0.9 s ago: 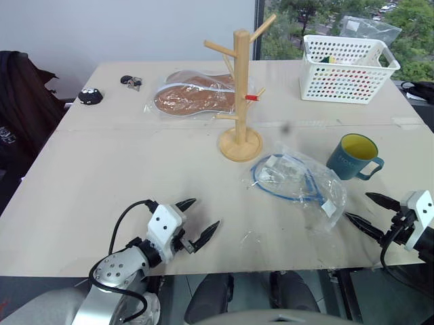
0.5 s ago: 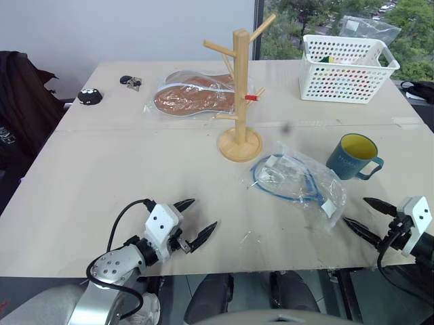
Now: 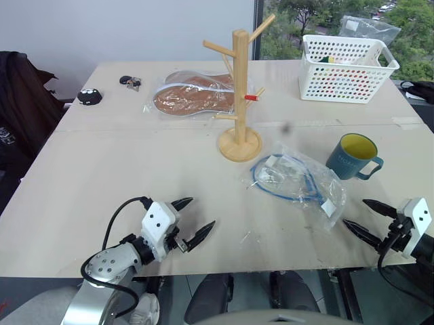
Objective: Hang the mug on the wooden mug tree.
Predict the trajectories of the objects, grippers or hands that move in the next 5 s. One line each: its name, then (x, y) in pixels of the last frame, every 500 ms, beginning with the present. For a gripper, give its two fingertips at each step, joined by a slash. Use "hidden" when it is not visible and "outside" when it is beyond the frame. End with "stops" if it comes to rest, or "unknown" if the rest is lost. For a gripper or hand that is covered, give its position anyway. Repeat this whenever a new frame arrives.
clear plastic bag with blue cable: (299, 184) (299, 184) (296, 184) (288, 183) (288, 184) (359, 168) (391, 160) (422, 153) (414, 176) stops
left gripper: (193, 198)/(216, 221) (203, 184)/(224, 210) (218, 179)/(235, 211) (214, 186)/(230, 219) (220, 158)/(238, 193) (266, 127)/(282, 165) (281, 127)/(298, 164) (296, 128)/(314, 162) (277, 144)/(293, 176) (279, 149)/(293, 183) (282, 148)/(297, 184)
right gripper: (362, 200)/(342, 219) (346, 164)/(327, 183) (321, 178)/(303, 193) (299, 190)/(296, 193) (297, 183)/(295, 186) (370, 171)/(368, 173) outside outside (424, 171)/(396, 178) (382, 170)/(355, 172) (382, 169)/(358, 171)

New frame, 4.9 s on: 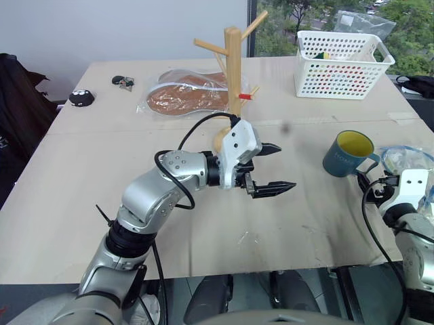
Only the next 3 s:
teal mug with yellow interior: (353, 156) (351, 160) (327, 145) (274, 128) (245, 120) (240, 120) (239, 121)
left gripper: (282, 149)/(296, 184) (283, 147)/(298, 182) (246, 138)/(270, 166) (192, 129)/(221, 154) (179, 132)/(209, 157) (189, 158)/(216, 181) (200, 189)/(224, 210)
right gripper: (384, 170)/(357, 171) (374, 167)/(362, 169) (346, 140)/(342, 144) (290, 108)/(288, 112) (258, 97)/(257, 102) (281, 123)/(272, 134) (315, 156)/(297, 175)

